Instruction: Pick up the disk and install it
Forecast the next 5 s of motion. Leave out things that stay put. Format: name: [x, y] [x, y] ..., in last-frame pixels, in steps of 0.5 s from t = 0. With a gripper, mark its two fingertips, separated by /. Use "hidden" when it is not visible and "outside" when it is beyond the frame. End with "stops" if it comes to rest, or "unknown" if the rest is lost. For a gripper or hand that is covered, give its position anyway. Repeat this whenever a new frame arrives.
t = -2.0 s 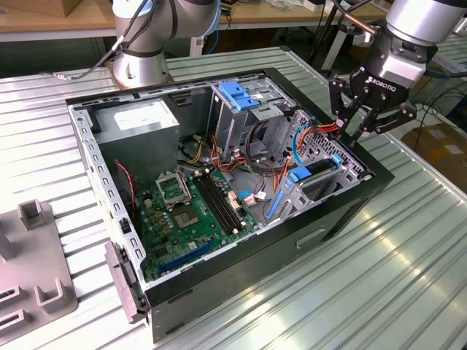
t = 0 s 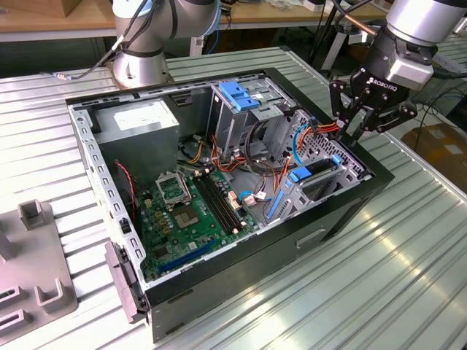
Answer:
gripper: [340, 135]/[352, 140] [340, 135]/[352, 139] [341, 134]/[353, 138] [341, 131]/[353, 134] [339, 126]/[351, 129] [337, 123]/[348, 126] [337, 123]/[348, 126] [337, 123]/[348, 126] [337, 123]/[348, 125] stops

